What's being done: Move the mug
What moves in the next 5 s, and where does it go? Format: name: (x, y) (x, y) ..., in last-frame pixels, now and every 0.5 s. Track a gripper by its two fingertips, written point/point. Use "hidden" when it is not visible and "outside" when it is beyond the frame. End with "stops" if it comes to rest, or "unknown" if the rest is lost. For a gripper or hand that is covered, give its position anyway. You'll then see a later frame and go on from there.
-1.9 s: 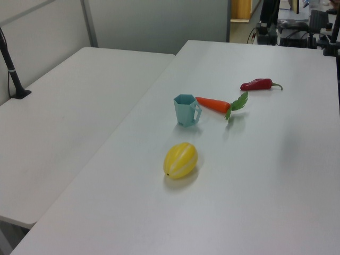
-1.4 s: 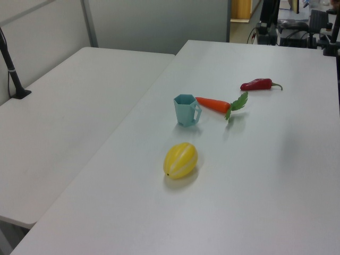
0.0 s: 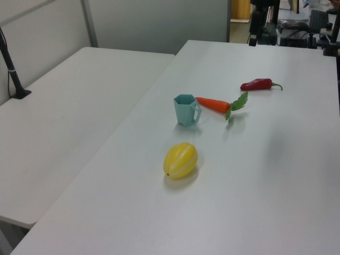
teal hexagonal mug: (186, 110) (186, 110) (186, 110) (186, 110) (186, 110) (186, 110) (186, 110) (184, 110) (180, 109) (179, 106) (184, 84)
gripper: (257, 39)/(252, 46) (238, 53)/(228, 59) (220, 67)/(208, 74) (210, 89)/(197, 98) (204, 102)/(191, 112) (203, 111)/(192, 121) (201, 115)/(193, 122) (195, 115)/(190, 120) (194, 116)/(191, 119) (193, 114)/(190, 116) (195, 91)/(192, 94)

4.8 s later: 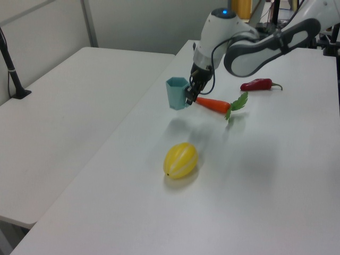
teal hexagonal mug: (178, 94) (194, 65) (233, 62) (266, 87) (265, 108) (262, 114) (265, 115) stops
gripper: (192, 101)/(189, 104) (211, 71)/(208, 73) (252, 61)/(251, 64) (286, 84)/(286, 86) (283, 107)/(283, 110) (279, 113)/(279, 116) (280, 113)/(280, 118) (283, 106)/(280, 118) (280, 72)/(275, 84) (284, 35)/(276, 43) (267, 31)/(258, 38)

